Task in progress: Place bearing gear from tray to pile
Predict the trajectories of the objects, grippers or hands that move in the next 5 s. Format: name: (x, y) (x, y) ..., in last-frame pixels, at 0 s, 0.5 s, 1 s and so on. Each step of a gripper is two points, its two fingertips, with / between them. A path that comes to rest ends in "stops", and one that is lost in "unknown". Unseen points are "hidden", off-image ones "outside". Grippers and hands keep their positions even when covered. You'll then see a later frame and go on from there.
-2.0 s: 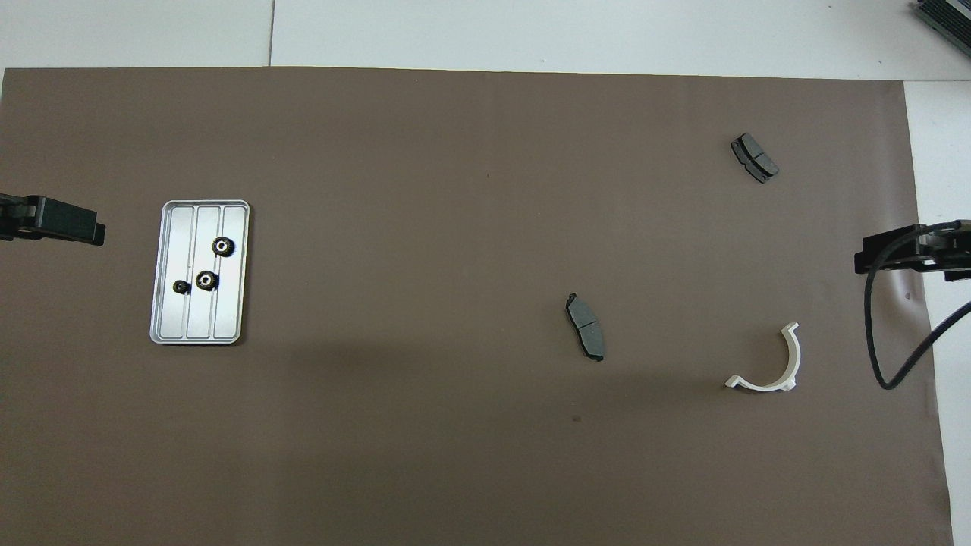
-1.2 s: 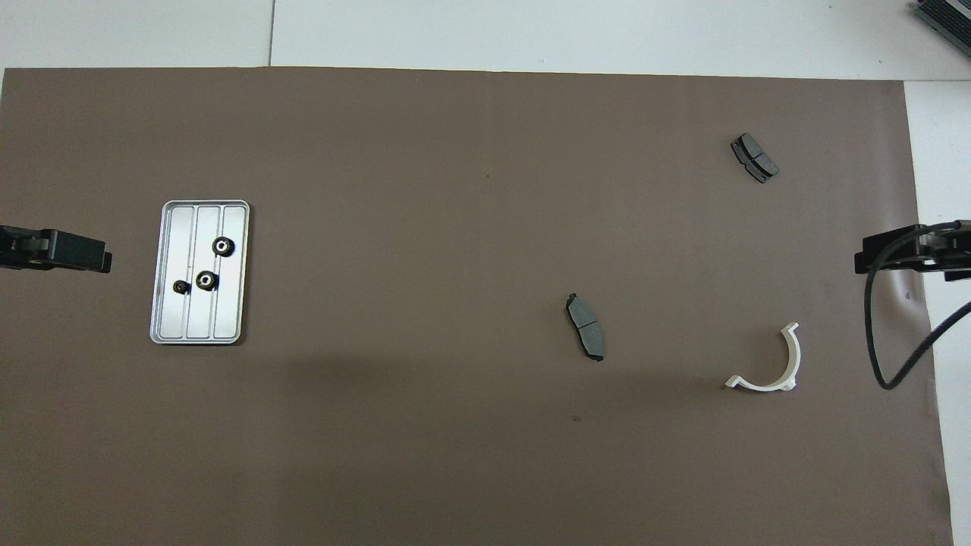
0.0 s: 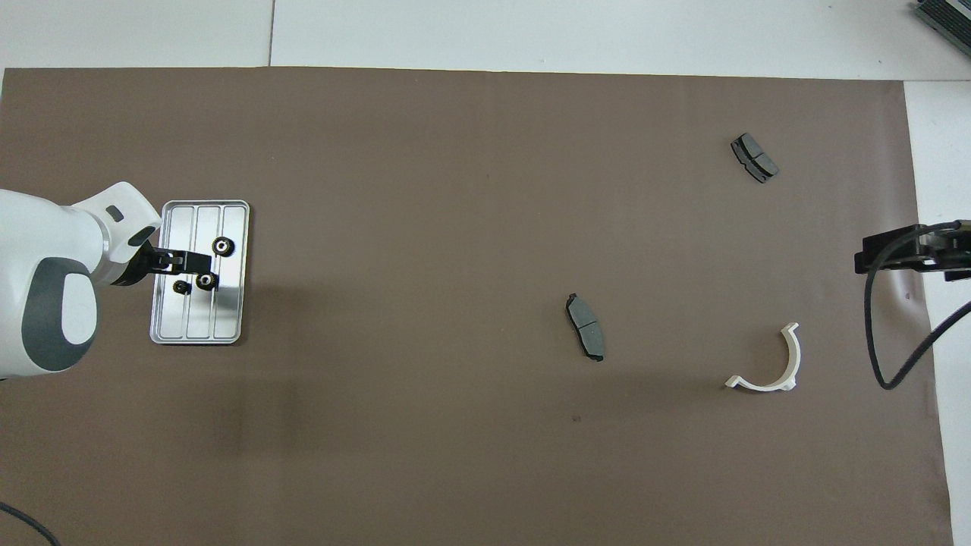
black bearing gear with silver centre: (206, 281) (206, 281) (206, 281) (206, 281) (206, 281) (206, 281) (203, 283) (203, 282) (232, 261) hidden hidden
robot's left gripper: (202, 264)/(144, 262) (226, 267)/(173, 264) (225, 273)/(180, 270) (224, 281)/(186, 280) (224, 280)/(189, 280) (223, 279)/(192, 279) (215, 277)/(194, 278) (211, 272)/(191, 273) (255, 258)/(235, 261) (351, 268)/(332, 276) (428, 285)/(410, 296)

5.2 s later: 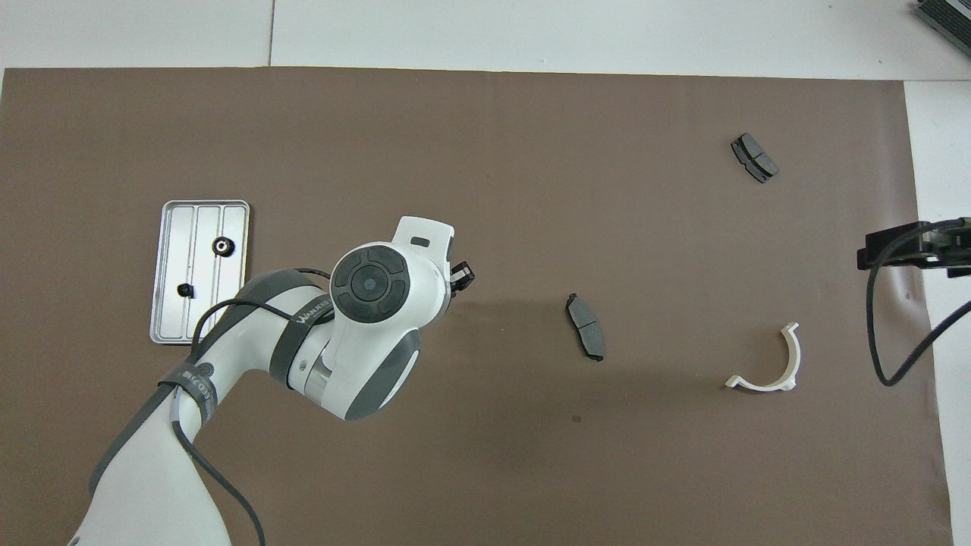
small black bearing gear: (185, 290) (185, 290) hidden hidden (185, 290) (185, 290) (185, 290) (185, 290) (185, 288) (204, 276) hidden
robot's left gripper: (448, 288)/(430, 300) (466, 279)/(425, 305) (356, 244)/(314, 265) (248, 256)/(204, 260) (191, 272)/(154, 269) (186, 282)/(155, 280) (192, 291)/(162, 289) (190, 292)/(172, 291) (186, 288)/(178, 287) (195, 273)/(187, 273) (270, 265)/(262, 268)
robot's right gripper: (951, 266)/(865, 259) (957, 259)/(872, 252) (896, 253)/(815, 250) (705, 245)/(635, 246) (538, 266)/(477, 263) (472, 312)/(417, 309) (472, 312)/(421, 310) (469, 310)/(430, 308) (460, 309)/(441, 309) (473, 293)/(454, 292) (581, 241)/(559, 239)

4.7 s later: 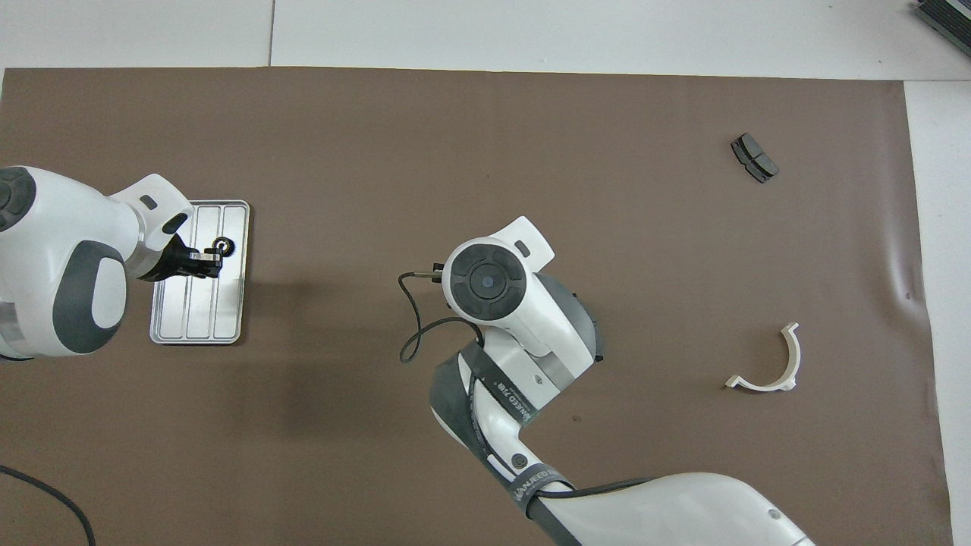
small black bearing gear: (211, 271) hidden hidden hidden hidden hidden (460, 293) (460, 293) (460, 293) hidden hidden
robot's left gripper: (211, 268)/(202, 269) (311, 271)/(303, 274) (412, 282)/(405, 287) (462, 275)/(455, 281) (477, 267)/(466, 278) (485, 258)/(464, 279) (369, 231)/(344, 251) (278, 245)/(248, 256) (224, 248)/(195, 258) (208, 240)/(182, 250) (220, 228)/(198, 241)
robot's right gripper: (493, 278)/(473, 276) (630, 227)/(607, 226) (725, 216)/(704, 217) (730, 233)/(710, 233) (720, 241)/(702, 240) (743, 235)/(693, 234) (723, 222)/(666, 221) (623, 228)/(564, 228) (524, 263)/(468, 263) (485, 288)/(441, 290) (479, 294)/(448, 295)

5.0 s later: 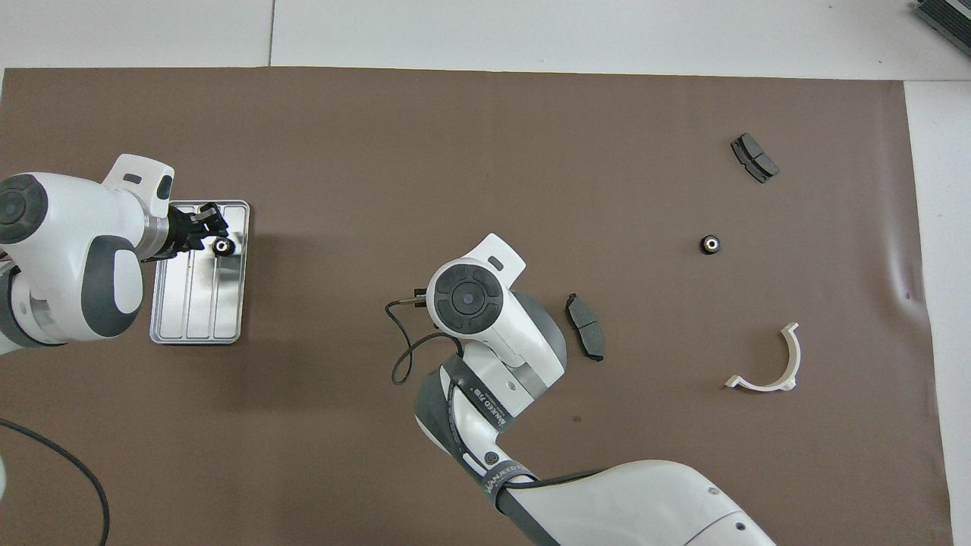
black bearing gear with silver centre: (223, 246) (223, 246) (223, 246) (226, 244) (256, 234) (354, 245) (453, 280) (468, 282) stops
robot's left gripper: (220, 228)/(198, 241) (222, 223)/(201, 237) (229, 226)/(208, 240) (226, 230)/(212, 239) (247, 215)/(232, 225) (356, 229)/(345, 243) (454, 269)/(441, 282) (483, 254)/(464, 274) (461, 221)/(435, 255) (332, 187)/(293, 229) (223, 235)/(163, 253)
robot's right gripper: (479, 294)/(448, 296) (473, 296)/(455, 297) (475, 293)/(462, 293) (568, 258)/(553, 257) (668, 258)/(654, 260) (705, 289)/(692, 292) (728, 299)/(708, 302) (748, 266)/(693, 275) (710, 235)/(650, 237) (602, 233)/(543, 230) (509, 262)/(454, 260)

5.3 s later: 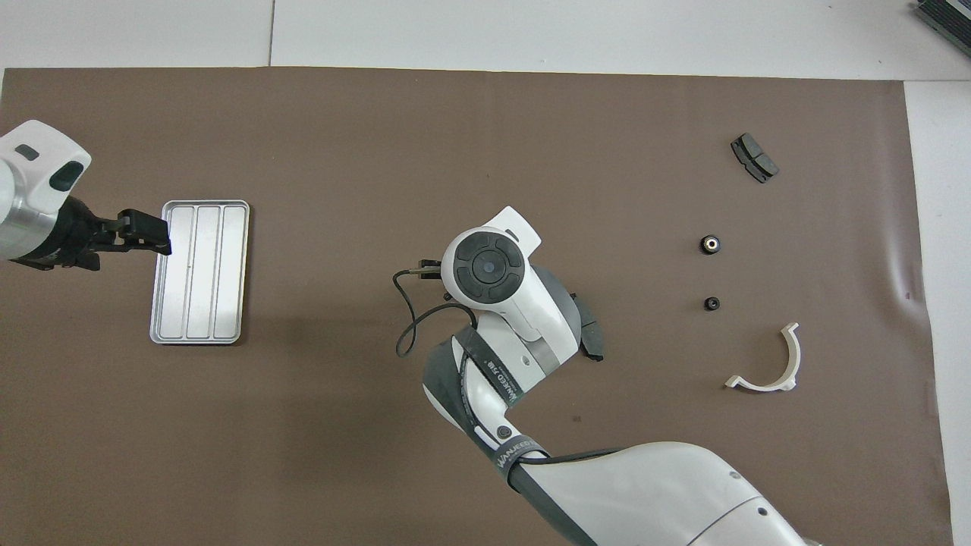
robot's left gripper: (161, 245)/(93, 260) (72, 278)/outside (96, 257)/(12, 261) (126, 224)/(48, 226) (131, 234)/(53, 236) (127, 244)/(49, 244) (120, 244)/(40, 244) stops
robot's right gripper: (496, 272)/(443, 271) (487, 279)/(450, 280) (487, 274)/(452, 275) (481, 275)/(461, 276) (484, 273)/(465, 272) (577, 231)/(556, 229) (672, 227)/(652, 228) (684, 243)/(664, 243) (691, 248)/(657, 249) (713, 229)/(659, 231) (799, 212)/(733, 208)

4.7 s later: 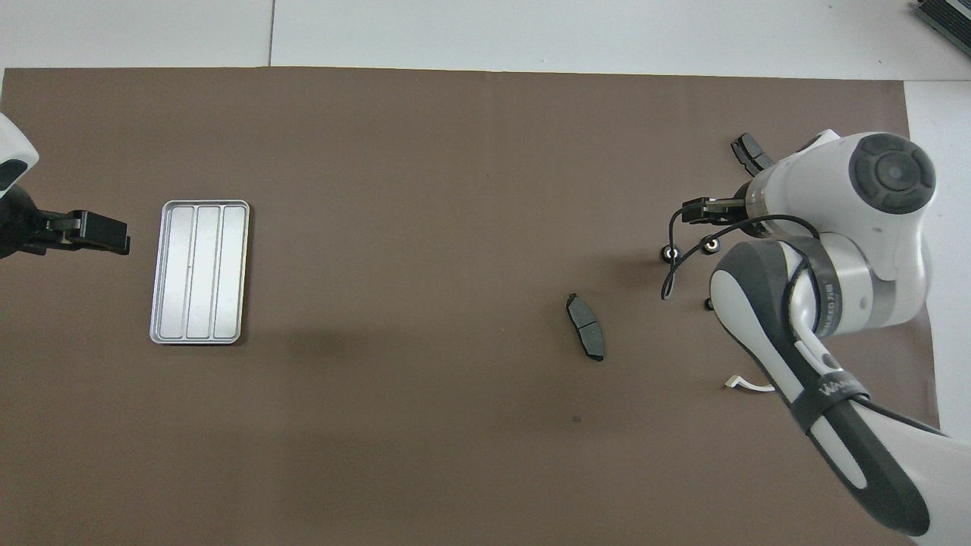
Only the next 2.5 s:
robot's right gripper: (751, 218)/(692, 217) (836, 222)/(763, 215) (933, 240)/(848, 234) outside/(892, 250) outside/(887, 259) (969, 266)/(883, 261)

